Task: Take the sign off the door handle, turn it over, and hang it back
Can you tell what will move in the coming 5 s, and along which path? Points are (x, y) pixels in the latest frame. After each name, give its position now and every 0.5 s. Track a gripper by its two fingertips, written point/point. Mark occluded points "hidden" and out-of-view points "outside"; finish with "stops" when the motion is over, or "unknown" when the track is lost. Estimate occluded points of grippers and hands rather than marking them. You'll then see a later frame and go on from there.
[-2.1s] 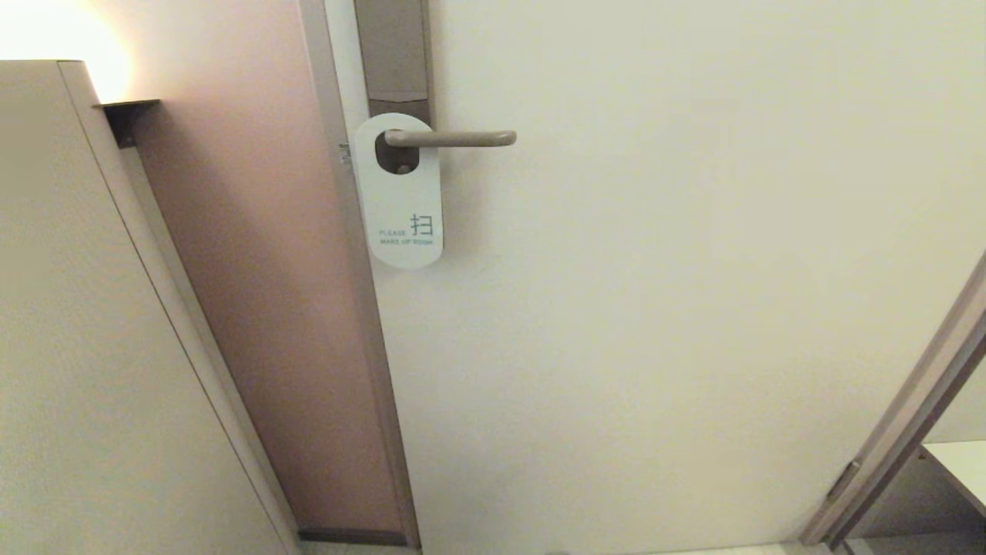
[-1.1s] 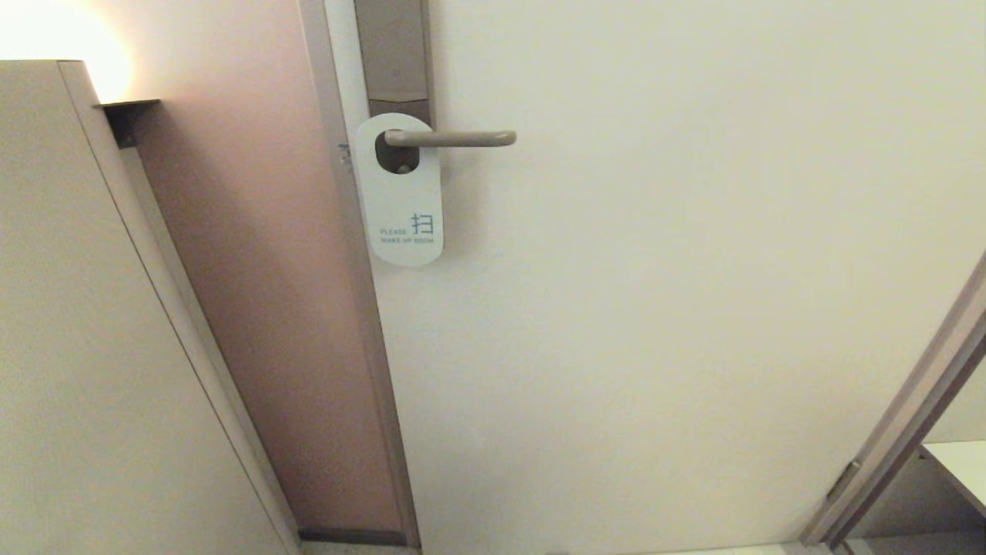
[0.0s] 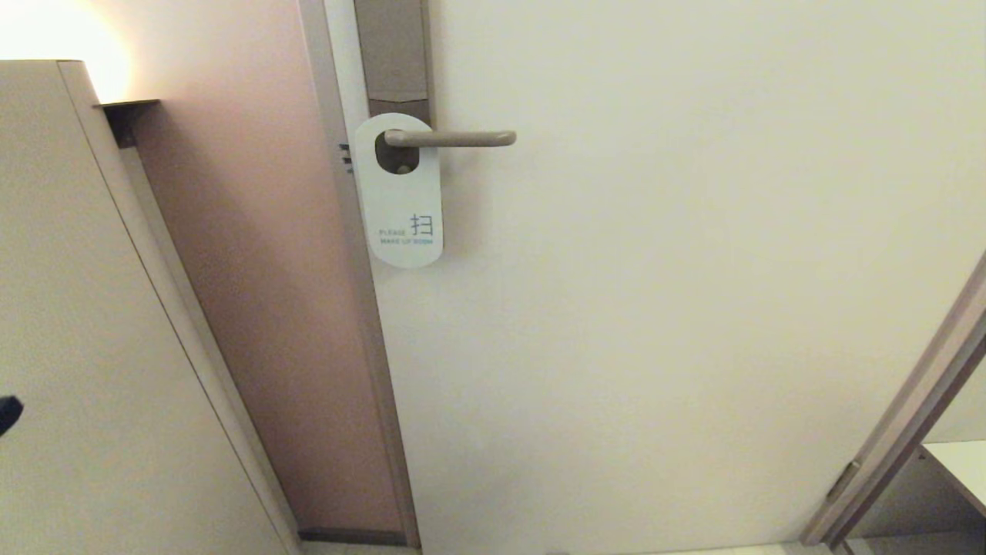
robot's left gripper: (13, 412)/(16, 413) (149, 292)/(150, 292) (212, 259)/(214, 259) (245, 265)/(247, 265) (262, 261)/(264, 261) (253, 264)/(283, 264) (265, 245)/(309, 247) (295, 236)/(341, 235) (325, 217)/(369, 211) (347, 232)/(387, 226) (336, 229)/(377, 223)

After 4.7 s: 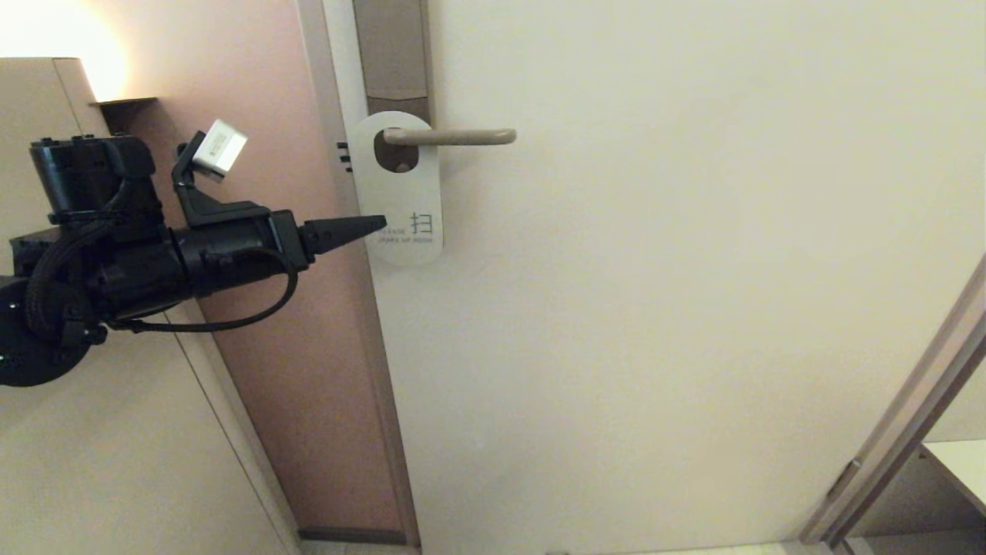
robot's left gripper: (342, 234)/(383, 228) (340, 233)/(379, 227) (359, 245)/(389, 241) (365, 237)/(390, 230) (369, 226)/(389, 220) (380, 225)/(398, 226) (391, 233)/(404, 235) (372, 225)/(383, 224) (323, 219)/(334, 216) (339, 216)/(350, 213) (364, 214)/(376, 212)

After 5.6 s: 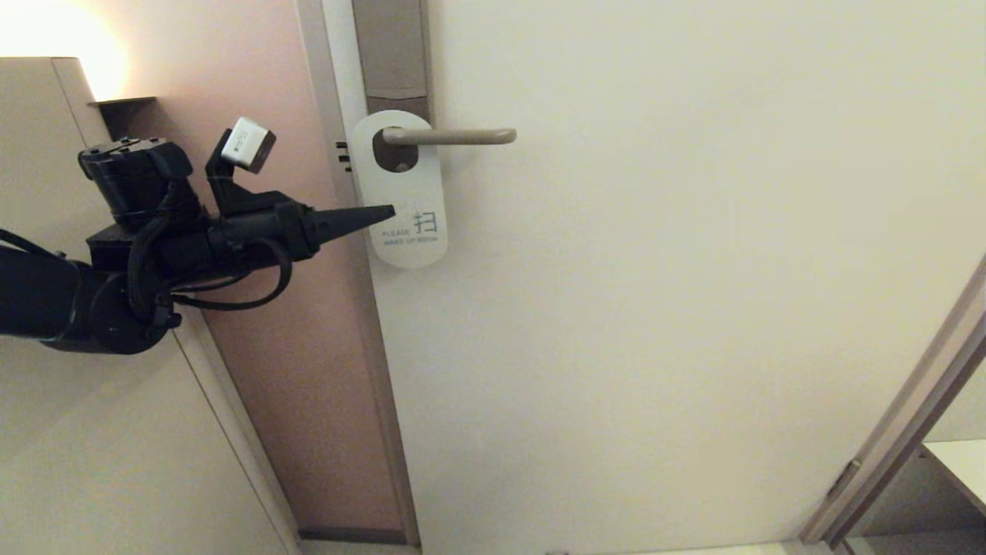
robot's left gripper: (382, 218)/(393, 218) (396, 215)/(402, 218) (405, 219)/(413, 224) (410, 218)/(419, 225) (421, 211)/(431, 219) (423, 214)/(430, 219) (426, 215)/(426, 215) (422, 203)/(422, 203) (414, 201)/(414, 201) (427, 231)/(428, 232) (435, 229)/(436, 230)

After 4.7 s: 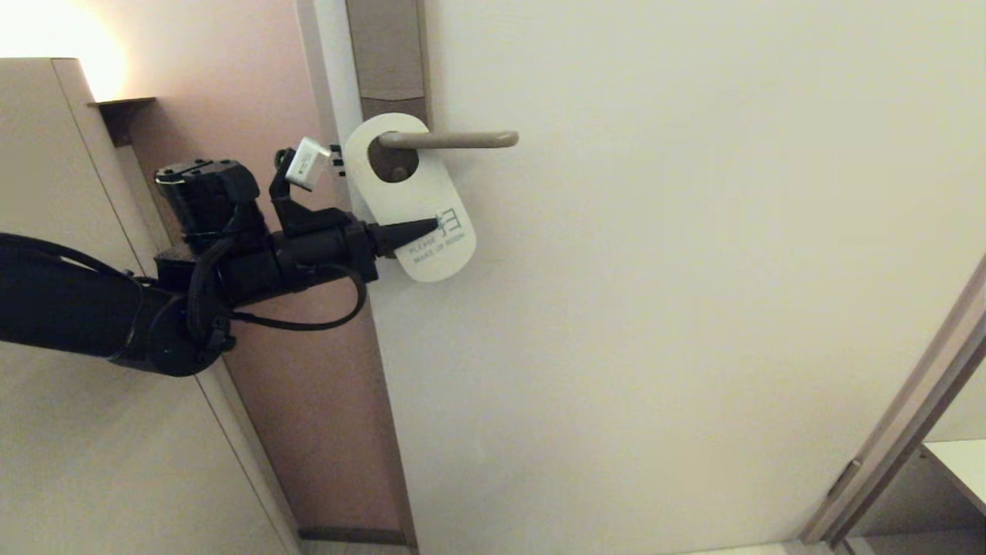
white door hanger sign: (410, 199) (405, 191) (402, 183) (414, 192) (425, 199) (442, 200) (465, 188) (487, 191) (496, 195) (509, 195) (534, 195)
robot's left gripper: (434, 234)/(435, 234) (431, 220)/(432, 220) (424, 212)/(425, 213) (434, 222)/(435, 222) (443, 227)/(444, 228) (462, 230)/(463, 231) (485, 218)/(486, 219) (508, 217)/(510, 218) (516, 226)/(518, 226) (540, 232)/(542, 233) (558, 237)/(559, 238)

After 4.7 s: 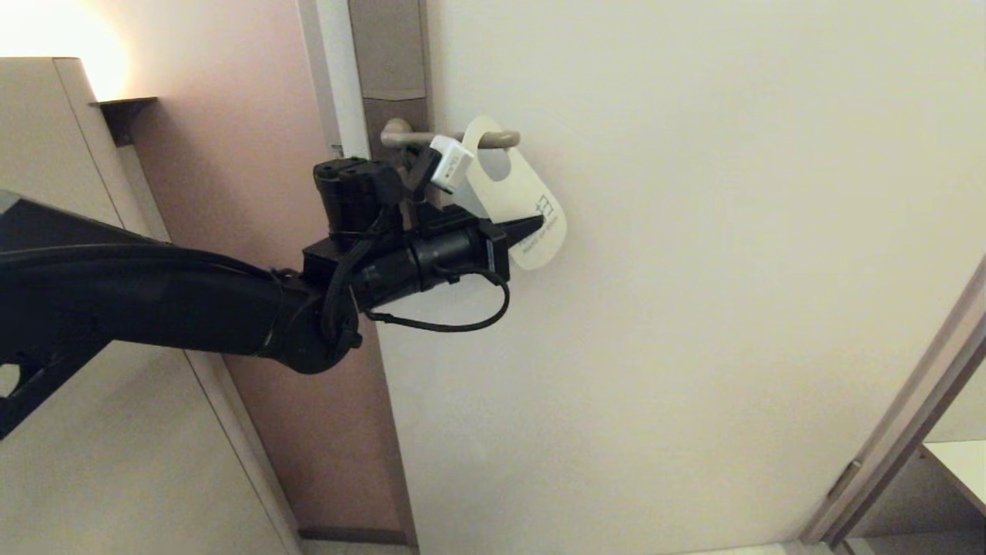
white door hanger sign: (513, 194) (545, 195) (572, 199) (586, 202) (621, 248) (605, 298) (569, 344) (580, 343) (618, 289) (637, 284) (643, 294)
robot's left gripper: (547, 234)/(548, 235) (561, 237)/(562, 238) (579, 236)/(581, 237) (596, 240)/(598, 241) (634, 293)/(636, 294) (619, 344)/(621, 346) (582, 416)/(585, 420) (597, 440)/(599, 444) (642, 370)/(644, 373) (654, 366)/(656, 368) (660, 381)/(661, 384)

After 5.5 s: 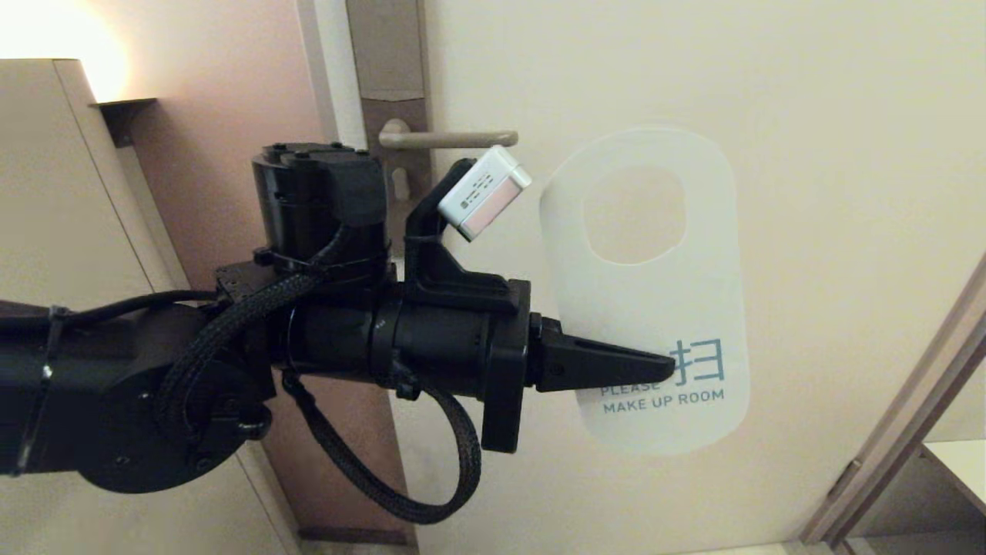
white door hanger sign: (647, 293) (666, 281) (698, 277) (733, 275) (767, 273) (823, 297) (855, 312) (884, 309) (911, 309) (932, 322) (958, 329)
robot's left gripper: (661, 371)/(663, 374) (677, 344)/(679, 346) (684, 352)/(686, 354) (715, 346)/(717, 348) (774, 337)/(776, 339) (828, 367)/(831, 369) (855, 379)/(858, 381) (881, 380)/(885, 382) (908, 365)/(911, 367) (920, 380)/(924, 382) (951, 384)/(955, 387)
robot's right gripper: outside (917, 379)/(918, 376) (874, 403)/(891, 366) (851, 375)/(859, 318) (855, 390)/(858, 325) (899, 422)/(883, 336) (934, 485)/(890, 367) (953, 509)/(892, 372) (956, 532)/(893, 387) (963, 545)/(899, 396) outside/(910, 411)

